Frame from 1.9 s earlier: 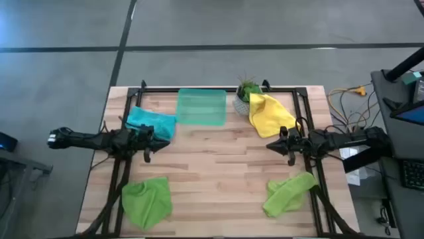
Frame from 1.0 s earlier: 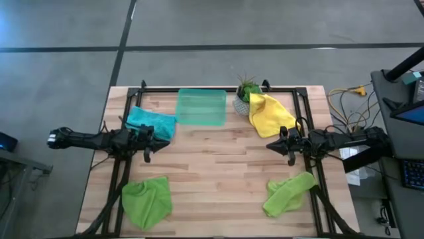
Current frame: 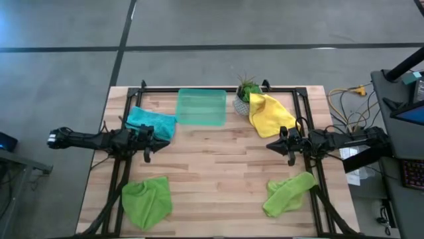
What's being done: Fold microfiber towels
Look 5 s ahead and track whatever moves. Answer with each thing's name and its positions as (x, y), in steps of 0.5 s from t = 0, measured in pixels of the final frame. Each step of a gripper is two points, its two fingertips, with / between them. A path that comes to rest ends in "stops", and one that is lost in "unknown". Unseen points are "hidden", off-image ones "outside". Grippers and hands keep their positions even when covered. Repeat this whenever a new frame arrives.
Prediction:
robot's left gripper: (171, 145)/(171, 145) (171, 145)/(171, 145) (171, 145)/(171, 145) (167, 129)/(167, 129) (111, 97)/(111, 97) (194, 115)/(194, 115) (185, 110)/(185, 110) (186, 107)/(186, 107) (175, 114)/(175, 114) (166, 111)/(169, 115) (163, 114)/(165, 120)
robot's right gripper: (266, 146)/(266, 146) (266, 146)/(266, 146) (277, 127)/(277, 127) (286, 115)/(286, 115) (289, 112)/(289, 112) (288, 112)/(288, 112) (288, 111)/(288, 111) (290, 106)/(290, 106) (291, 103)/(291, 103) stops

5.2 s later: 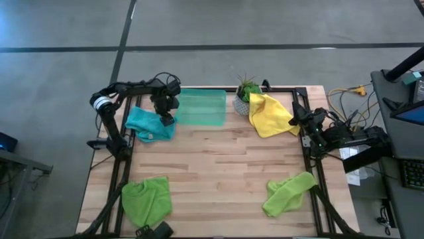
blue microfiber towel: (152, 124) (152, 124) (165, 119) (191, 110) (210, 114) (217, 116) (208, 109) (208, 103) stops
robot's left gripper: (162, 118)/(165, 123) (163, 122)/(163, 122) (172, 103)/(172, 103) (181, 86)/(181, 86) (214, 99)/(214, 99) (213, 95)/(213, 95) (209, 86)/(209, 86) (206, 80)/(206, 80) (205, 79)/(205, 79) (203, 77)/(203, 77) (201, 74)/(201, 74)
robot's right gripper: (293, 102)/(293, 102) (298, 98)/(298, 98) (289, 106)/(289, 106) (250, 105)/(250, 105) (227, 118)/(228, 111) (228, 130)/(231, 118) (218, 128)/(222, 117) (217, 122)/(221, 114) (217, 125)/(218, 122) (210, 132)/(214, 123) (215, 119)/(215, 119)

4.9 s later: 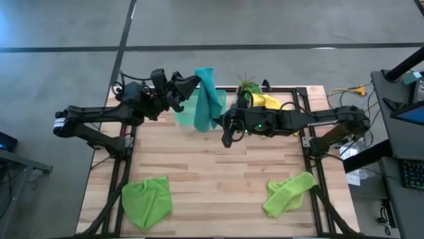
blue microfiber towel: (207, 101) (208, 105) (229, 121) (260, 129) (243, 124) (241, 118) (243, 116) (243, 117) (243, 119) (239, 135) (238, 164)
robot's left gripper: (201, 75)/(201, 75) (200, 76)/(200, 76) (215, 97)/(216, 106) (238, 109)/(240, 121) (242, 109)/(247, 121) (240, 112)/(244, 121) (238, 127)/(239, 132) (239, 134)/(240, 136) (230, 131)/(230, 131) (208, 127)/(208, 127) (201, 175)/(201, 175)
robot's right gripper: (214, 119)/(214, 118) (228, 118)/(228, 118) (249, 121)/(249, 121) (253, 117)/(253, 117) (248, 104)/(248, 104) (246, 98)/(246, 98) (248, 96)/(248, 96) (248, 96)/(248, 96) (256, 102)/(256, 102) (265, 127)/(265, 127) (274, 177)/(274, 177)

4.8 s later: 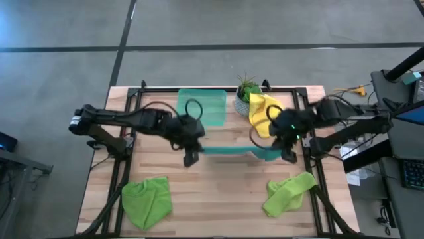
blue microfiber towel: (241, 152) (235, 182) (232, 186) (232, 177) (232, 175) (230, 173) (223, 168) stops
robot's left gripper: (203, 153)/(203, 153) (196, 178)/(196, 178) (194, 164)/(194, 164) (197, 149)/(197, 149) (210, 153)/(210, 153) (208, 151)/(208, 151) (199, 143)/(199, 143) (194, 185)/(194, 185) (192, 196)/(192, 199) (196, 190)/(194, 199) (193, 193)/(192, 198)
robot's right gripper: (270, 152)/(270, 152) (267, 182)/(267, 182) (257, 165)/(257, 165) (249, 154)/(249, 154) (249, 147)/(250, 142) (260, 150)/(262, 144) (260, 156)/(262, 151) (262, 171)/(261, 165) (259, 174)/(259, 170) (256, 173)/(256, 169) (250, 188)/(251, 182)

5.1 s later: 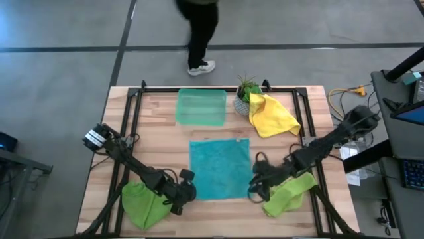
robot's left gripper: (192, 194)/(191, 196) (190, 196)/(190, 197) (190, 197)/(190, 197) (191, 197)/(191, 197) (188, 203)/(188, 203) (190, 200)/(190, 200) (193, 183)/(193, 183) (194, 173)/(194, 173) (194, 166)/(194, 166) (195, 162)/(195, 162) (195, 157)/(195, 159)
robot's right gripper: (248, 191)/(249, 185) (250, 208)/(248, 200) (251, 200)/(249, 192) (253, 195)/(252, 193) (257, 201)/(257, 201) (257, 198)/(257, 198) (256, 191)/(256, 191) (254, 178)/(254, 178) (251, 169)/(251, 169) (253, 165)/(253, 165) (253, 161)/(254, 159)

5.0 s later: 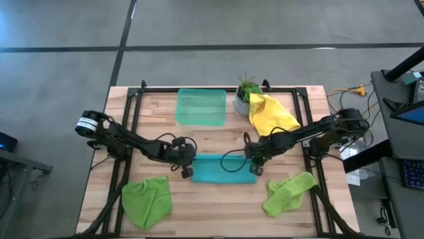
blue microfiber towel: (223, 169) (223, 169) (222, 169) (222, 170) (219, 172) (219, 173) (219, 173) (219, 173) (216, 169) (207, 166) (198, 169)
robot's left gripper: (195, 157)/(195, 159) (198, 152)/(200, 158) (200, 157)/(200, 158) (197, 170)/(197, 170) (202, 180)/(202, 180) (226, 163)/(226, 163) (235, 146)/(235, 146) (230, 141)/(230, 141) (227, 148)/(227, 148) (203, 144)/(203, 144) (195, 144)/(195, 144)
robot's right gripper: (253, 161)/(254, 159) (249, 157)/(251, 152) (248, 168)/(248, 168) (247, 162)/(247, 162) (248, 154)/(248, 154) (251, 159)/(251, 159) (254, 166)/(254, 166) (257, 163)/(257, 163) (257, 164)/(257, 164) (257, 162)/(257, 162) (254, 156)/(254, 156)

